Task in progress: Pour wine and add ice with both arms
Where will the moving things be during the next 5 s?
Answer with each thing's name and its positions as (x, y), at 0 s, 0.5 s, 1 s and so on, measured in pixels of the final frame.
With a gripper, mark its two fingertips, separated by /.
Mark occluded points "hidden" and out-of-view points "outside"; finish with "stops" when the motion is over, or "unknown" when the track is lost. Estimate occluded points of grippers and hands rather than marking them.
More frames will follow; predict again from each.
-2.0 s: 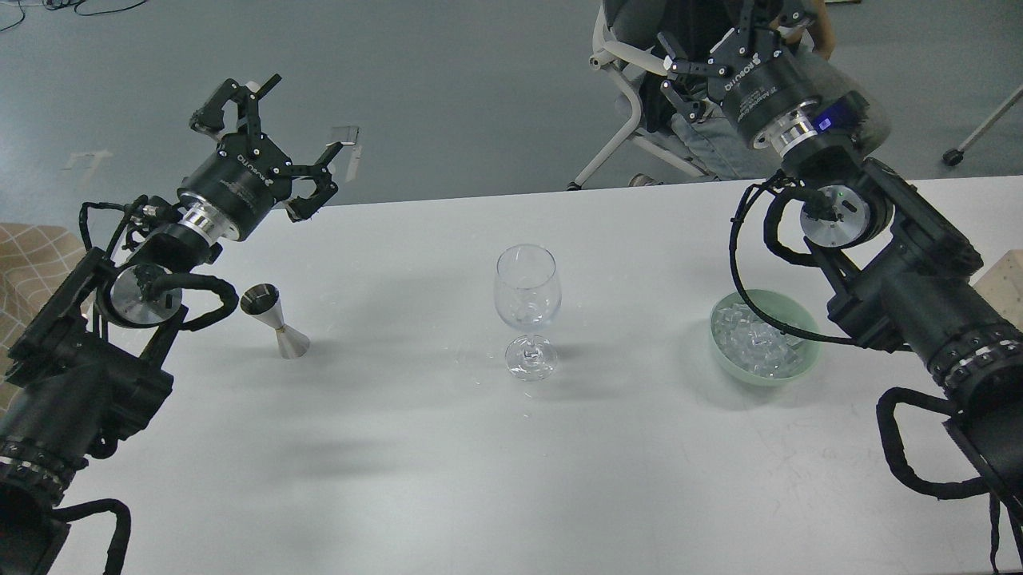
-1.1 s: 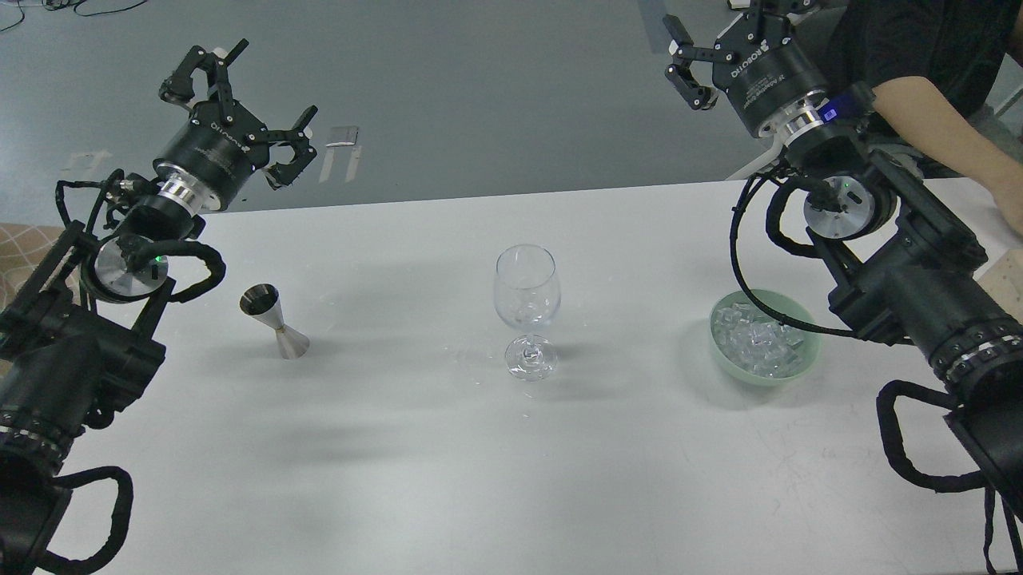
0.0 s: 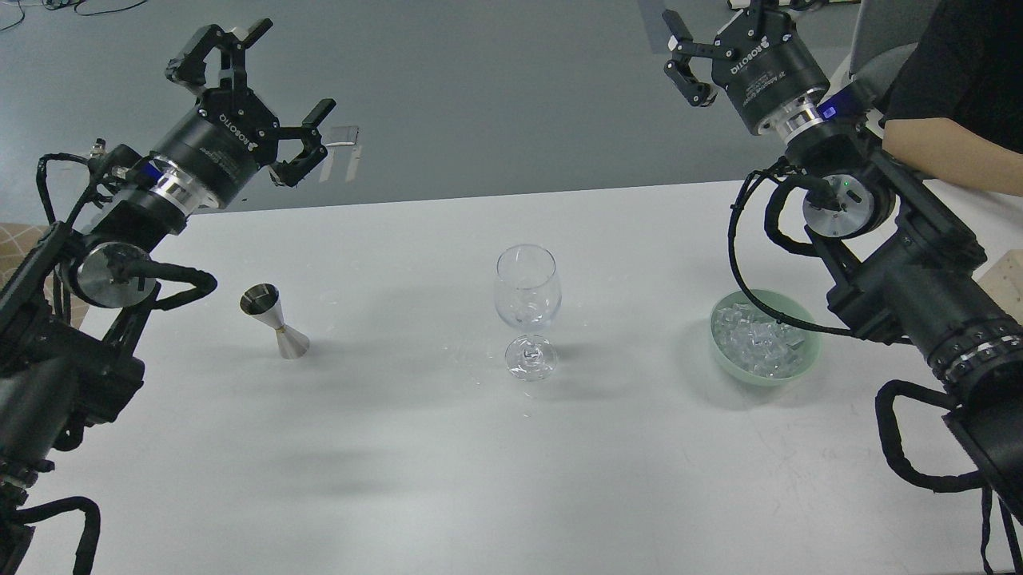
robot's left gripper: (267, 23)/(327, 96) (261, 18)/(324, 91) (240, 6)/(304, 82) (219, 13)/(287, 90) (204, 9)/(276, 87) (179, 50)/(254, 123) (88, 178)/(181, 231) (159, 282)/(237, 319) (180, 315)/(253, 344) (216, 318)/(282, 347) (227, 314)/(291, 342)
robot's right gripper: outside/(670, 14) outside/(667, 9) outside/(667, 4) outside/(665, 2) outside outside outside outside/(658, 1) stops

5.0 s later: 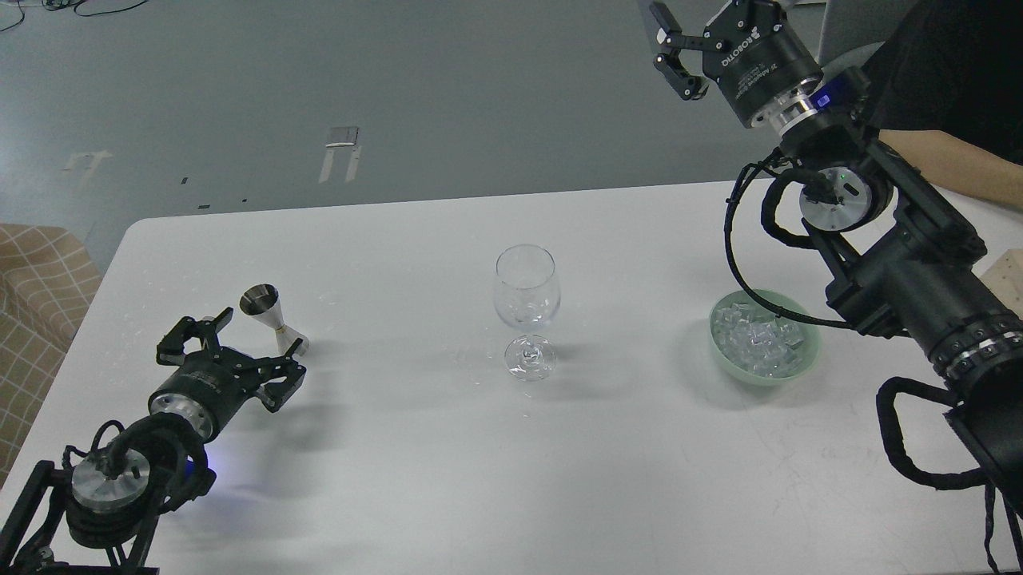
steel jigger: (277, 323) (277, 323) (277, 323) (278, 322) (284, 318) (283, 310) (298, 288) (322, 258) (355, 247) (385, 238) (416, 229)
robot's left gripper: (229, 313)/(293, 341) (242, 308)/(302, 336) (258, 305)/(297, 324) (266, 303)/(304, 322) (285, 298)/(299, 305) (286, 298)/(290, 300) (301, 277)/(301, 277) (334, 247)/(334, 247) (370, 239)/(370, 239) (403, 226)/(403, 226) (428, 220)/(428, 220)

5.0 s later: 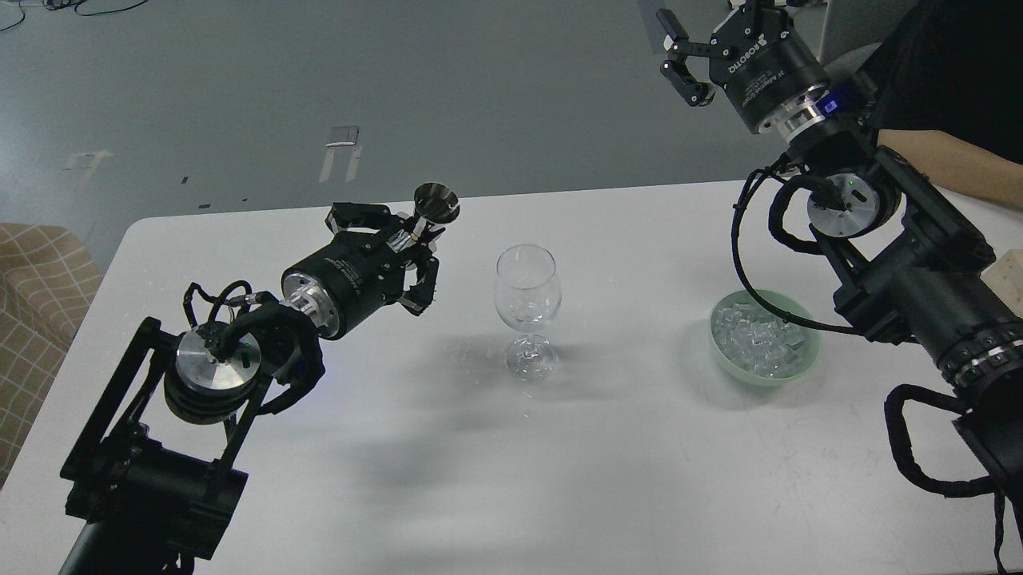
steel jigger: (417, 228) (432, 235) (439, 229) (454, 234) (465, 237) (469, 234) (472, 230) (472, 226) (469, 220) stops
robot's left gripper: (429, 220)/(429, 220) (443, 228)/(443, 228) (451, 223)/(451, 223) (470, 228)/(470, 228) (474, 230)/(474, 230) (473, 222)/(473, 222) (473, 216)/(473, 216) (472, 216)/(472, 216) (465, 208)/(465, 208) (471, 207)/(471, 207) (469, 200)/(469, 200)

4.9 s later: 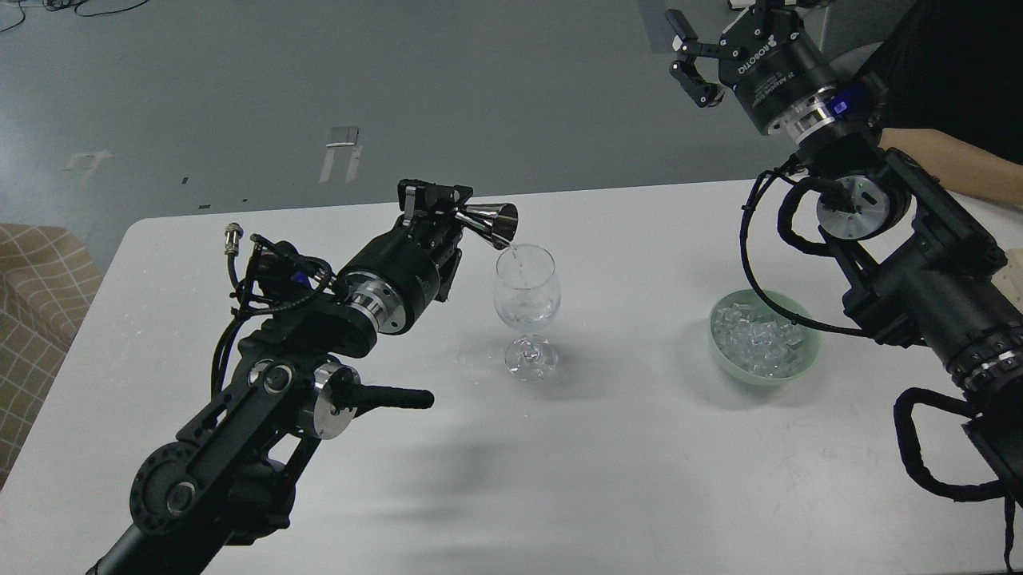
steel jigger: (472, 216) (469, 211) (466, 206) (459, 197) (470, 178) (481, 160) (397, 122) (309, 174) (259, 235) (246, 259) (251, 279)
robot's left gripper: (467, 196)/(467, 196) (472, 194)/(472, 194) (475, 185)/(475, 185) (465, 174)/(465, 174) (478, 140)/(478, 140) (491, 139)/(491, 139) (403, 101)/(403, 101) (310, 165)/(310, 165) (260, 243)/(260, 243) (246, 265)/(255, 266) (245, 283)/(268, 286)

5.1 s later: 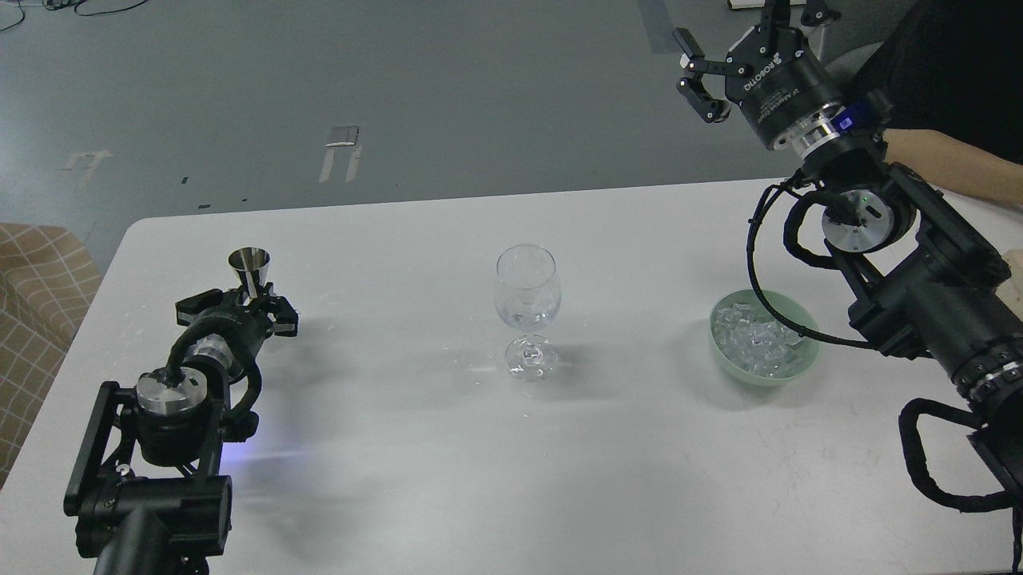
robot's left gripper: (243, 283)/(269, 286) (240, 283)/(273, 287) (222, 283)/(288, 292) (214, 305)/(282, 314) (137, 318)/(213, 335) outside/(41, 210) (93, 58)/(164, 123) (172, 54)/(233, 119) (210, 60)/(267, 124) (232, 67)/(288, 129) (233, 68)/(289, 130)
robot's right gripper: outside/(681, 32) outside/(680, 33) outside/(680, 33) outside/(680, 32) outside/(683, 32) outside/(683, 26) outside/(675, 31) (725, 33)/(738, 79) (773, 192)/(823, 181) (776, 301)/(828, 286) (758, 314)/(798, 305)

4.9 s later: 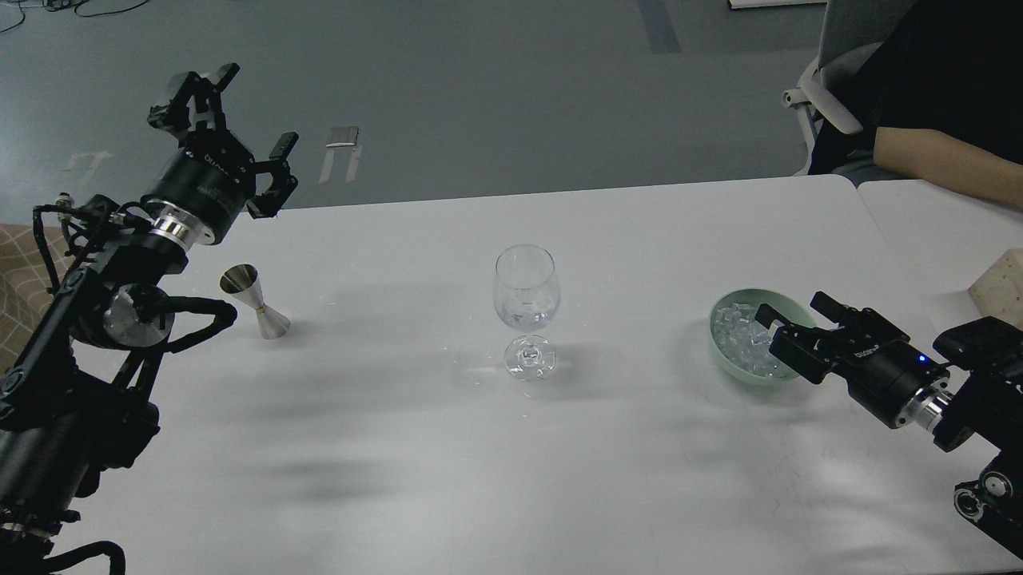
clear ice cube: (756, 329) (756, 329) (756, 329) (756, 329) (756, 329) (756, 329) (760, 327) (765, 318) (773, 297) (712, 186) (590, 172)
robot's right gripper: (759, 313)/(802, 303) (751, 319)/(787, 310) (746, 324)/(778, 316) (743, 330)/(776, 322) (742, 326)/(771, 319) (741, 331)/(771, 324) (746, 333)/(771, 327) (749, 334)/(764, 330) (762, 316)/(768, 315) (740, 150)/(745, 148) (569, 187)/(573, 183)

